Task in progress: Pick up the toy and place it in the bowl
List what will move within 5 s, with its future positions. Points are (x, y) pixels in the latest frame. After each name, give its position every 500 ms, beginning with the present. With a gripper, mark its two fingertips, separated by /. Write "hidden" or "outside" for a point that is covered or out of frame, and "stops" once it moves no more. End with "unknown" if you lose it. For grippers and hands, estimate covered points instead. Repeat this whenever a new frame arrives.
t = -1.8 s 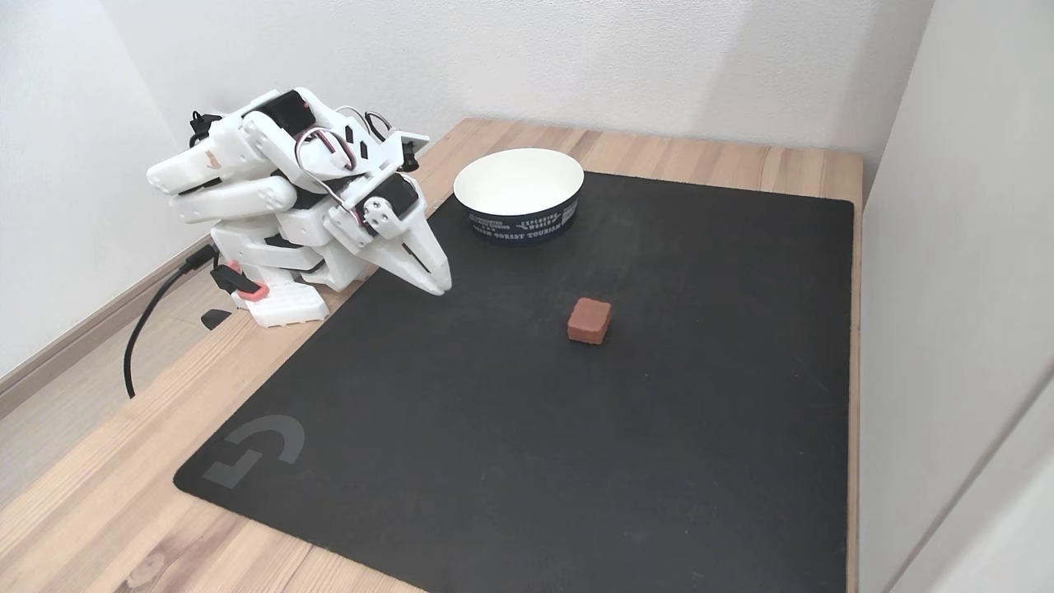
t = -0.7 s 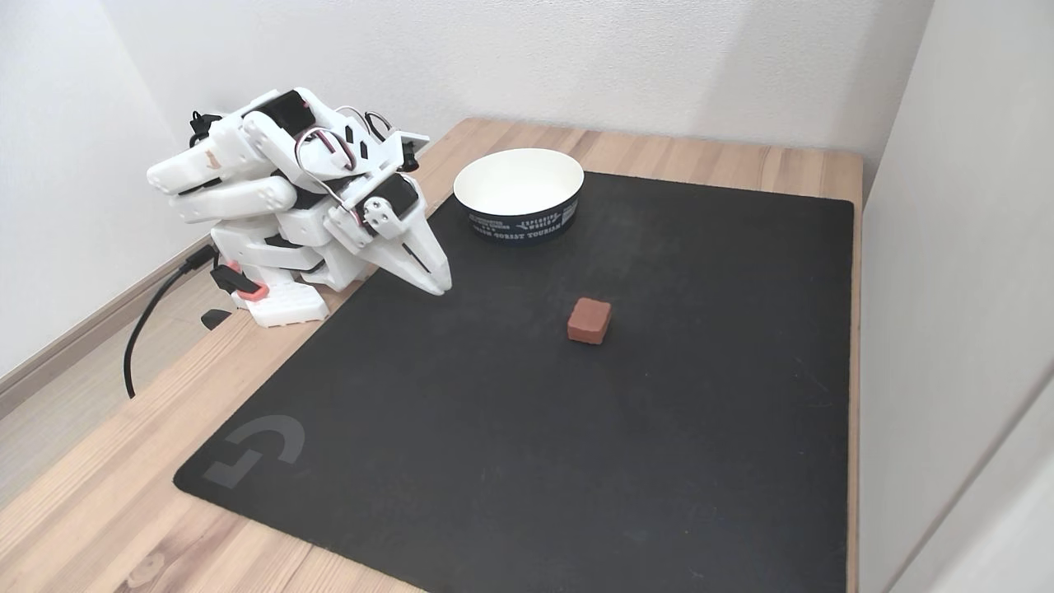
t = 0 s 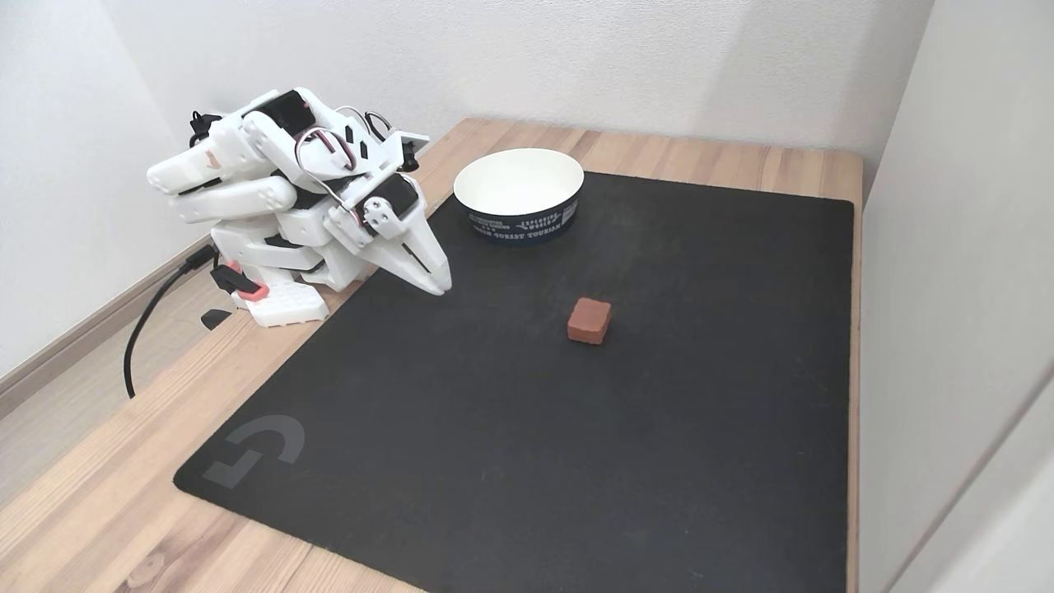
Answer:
gripper: (447, 292)/(447, 292) (447, 292)/(447, 292) (447, 292)/(447, 292) (447, 292)/(447, 292) (448, 285)/(448, 284) (473, 253)/(473, 253) (534, 255)/(534, 255) (570, 288)/(570, 289) (577, 293)/(577, 293) (577, 294)/(583, 295) (572, 306)/(620, 317)

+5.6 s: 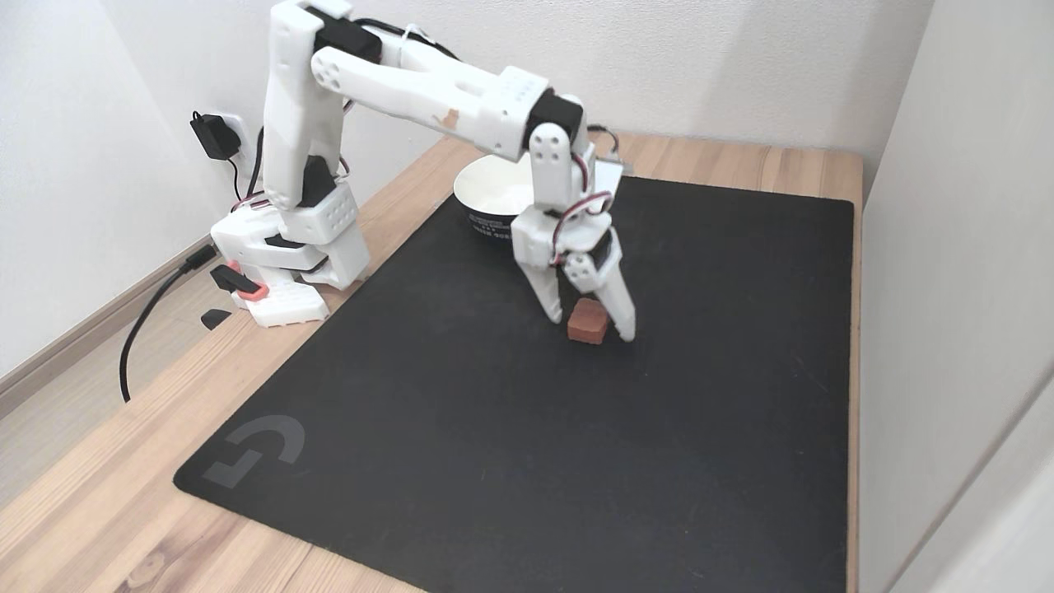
reddish-brown toy block: (590, 321) (590, 321) (582, 320) (597, 259) (571, 193) (535, 179) (510, 198) (494, 207) stops
gripper: (560, 324)/(605, 338) (561, 324)/(607, 338) (568, 323)/(580, 327) (585, 284)/(598, 283) (555, 177)/(566, 172) (514, 175)/(524, 171) (502, 188)/(528, 181) (567, 170)/(571, 168) (592, 219)/(593, 218) (510, 266)/(510, 266) (468, 303)/(468, 303)

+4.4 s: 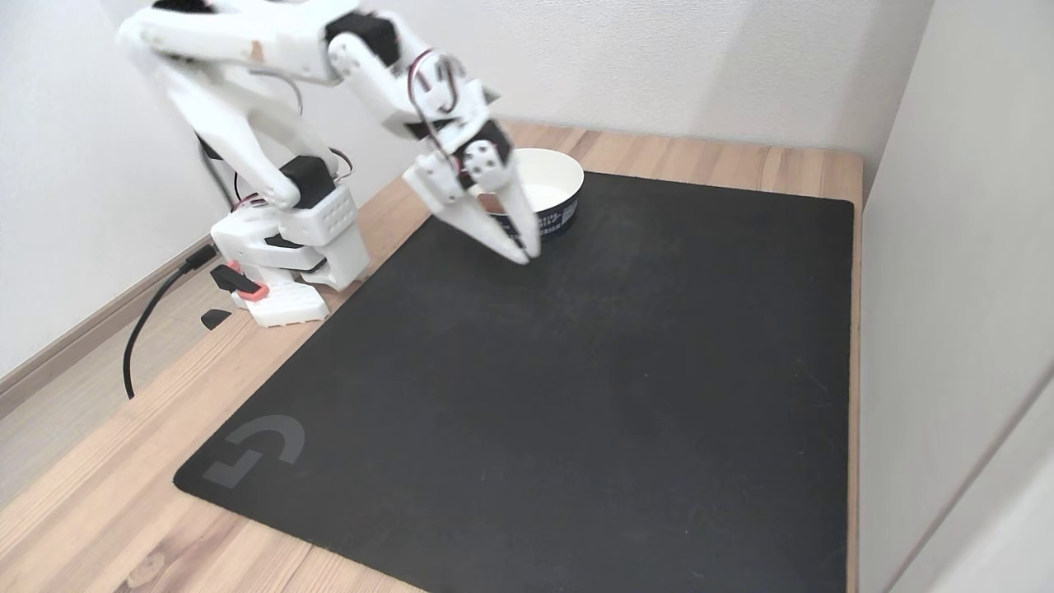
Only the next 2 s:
gripper: (527, 260)/(527, 259) (472, 294)/(473, 294) (451, 309)/(451, 309) (449, 301)/(449, 301) (457, 292)/(457, 292)

